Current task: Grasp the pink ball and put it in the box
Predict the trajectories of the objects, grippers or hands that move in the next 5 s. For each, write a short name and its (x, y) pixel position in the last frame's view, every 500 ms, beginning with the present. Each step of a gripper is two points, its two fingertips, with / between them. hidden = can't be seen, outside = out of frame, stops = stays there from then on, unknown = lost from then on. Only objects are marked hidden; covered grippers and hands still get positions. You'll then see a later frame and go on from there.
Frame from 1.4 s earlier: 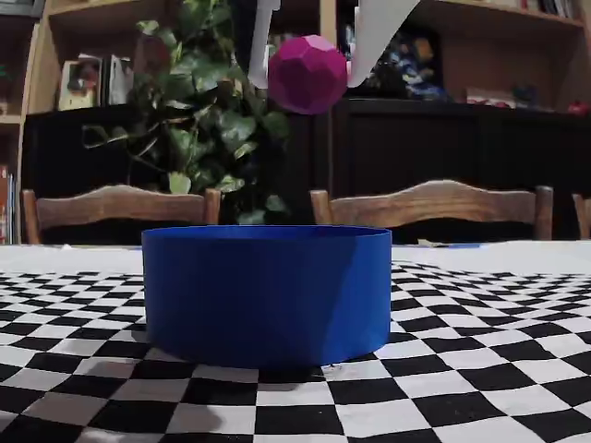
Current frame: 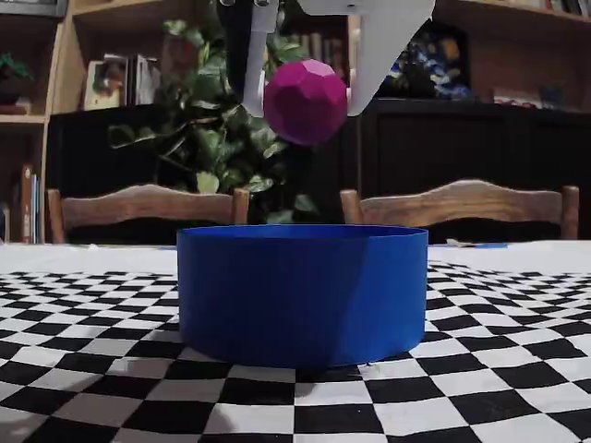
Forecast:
pink faceted ball: (306, 102) (306, 120) (306, 137) (306, 151) (306, 162) (306, 162) (306, 164) (306, 164) (306, 163) hidden hidden
white gripper: (257, 114)/(353, 113) (256, 132)/(354, 131) (256, 150)/(354, 149) (256, 164)/(355, 163) (256, 174)/(356, 174) (256, 174)/(356, 174) (256, 176)/(356, 176) (255, 176)/(356, 176) (255, 175)/(355, 175) (214, 168)/(354, 173) (237, 116)/(350, 125)

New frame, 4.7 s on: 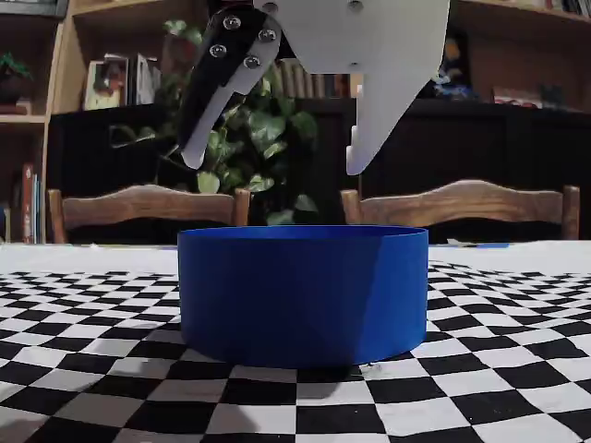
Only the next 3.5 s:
white gripper: (193, 165)/(354, 173) (267, 84)/(348, 94) (327, 28)/(343, 40) (330, 77)/(342, 87) (333, 126)/(342, 134) (335, 186)/(343, 194) (336, 253)/(344, 265) (337, 319)/(346, 335)

